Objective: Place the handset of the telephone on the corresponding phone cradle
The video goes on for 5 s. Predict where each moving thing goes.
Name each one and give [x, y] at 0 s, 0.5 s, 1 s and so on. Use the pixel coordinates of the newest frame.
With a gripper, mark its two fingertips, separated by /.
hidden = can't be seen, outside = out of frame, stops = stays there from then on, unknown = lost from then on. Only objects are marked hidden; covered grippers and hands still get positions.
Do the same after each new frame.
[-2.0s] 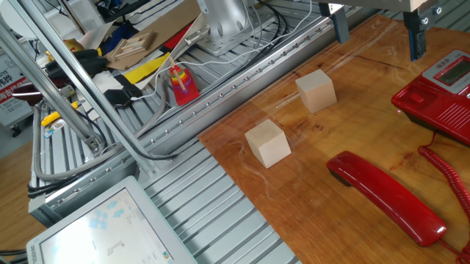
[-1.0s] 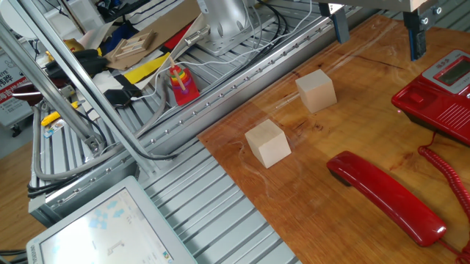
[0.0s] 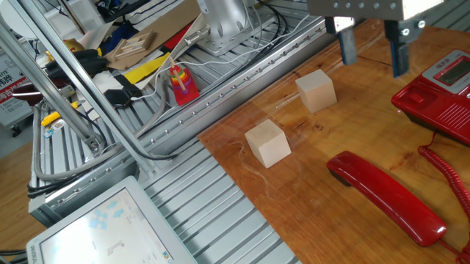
two-finger parallel gripper: [350, 63]/[399, 76] [363, 66]/[385, 72] [372, 64]/[377, 65] [371, 61]/[377, 62] [364, 59]/[370, 60] [369, 56]/[375, 57] [366, 60]/[372, 61] [366, 60]/[372, 62] [342, 87]/[348, 89] [330, 114]/[336, 116] [340, 153]/[346, 155]

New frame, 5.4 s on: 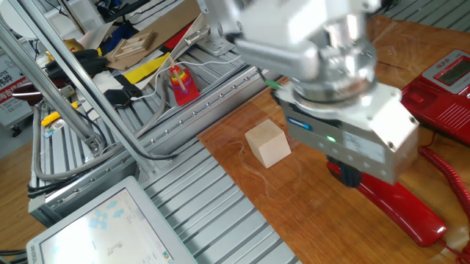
two-finger parallel gripper: [347, 185]/[353, 187] [358, 191]/[365, 194] [357, 203]/[377, 205] [377, 194]/[416, 186] [380, 198]/[433, 178] [364, 197]/[415, 174] [355, 197]/[403, 172] [358, 196]/[401, 173] [363, 189]/[402, 170] [367, 183]/[402, 167] [366, 177]/[398, 162]

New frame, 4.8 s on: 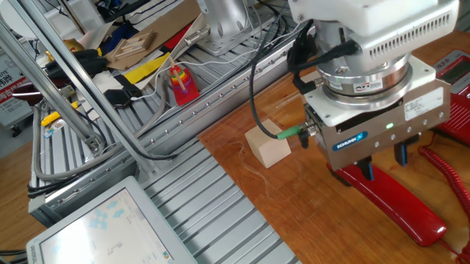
two-finger parallel gripper: [370, 180]/[402, 165] [362, 176]/[393, 160] [361, 187]/[391, 170] [358, 204]/[395, 180] [359, 215]/[407, 182] [365, 212]/[411, 178] [367, 204]/[404, 177] [363, 204]/[399, 178] [362, 204]/[397, 179] [363, 203]/[395, 180] [363, 202]/[392, 181]

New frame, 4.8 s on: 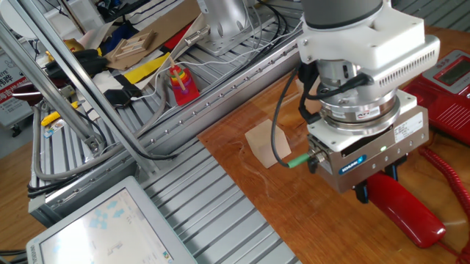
red telephone handset: [388, 197] [384, 196] [381, 193] [375, 174] [377, 158] [381, 153] [386, 153] [390, 153] [390, 153] [387, 151] [391, 142]
two-finger parallel gripper: [364, 202]/[393, 181] [361, 202]/[391, 181] [358, 199]/[389, 179] [351, 181]/[381, 160] [352, 166]/[383, 144] [357, 162]/[388, 140] [361, 161]/[392, 139] [366, 162]/[397, 139] [366, 162]/[397, 139] [363, 160]/[394, 138] [367, 151]/[397, 129]

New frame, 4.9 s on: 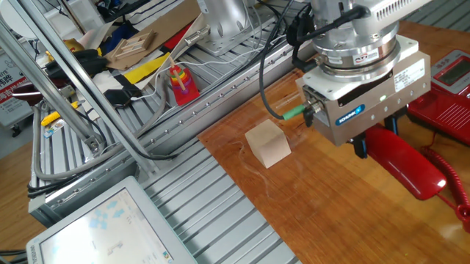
red telephone handset: [386, 149] [411, 115] [433, 88] [449, 82] [455, 87] [445, 97] [450, 100] [451, 99] [449, 98] [450, 98] [453, 99]
two-finger parallel gripper: [362, 158]/[392, 136] [385, 126]/[415, 103] [408, 100]/[437, 76] [430, 91]/[460, 68] [437, 95]/[467, 73] [430, 107]/[457, 85] [444, 111]/[464, 87] [447, 110]/[465, 86] [442, 109]/[463, 85] [443, 109]/[465, 85] [446, 109]/[467, 86]

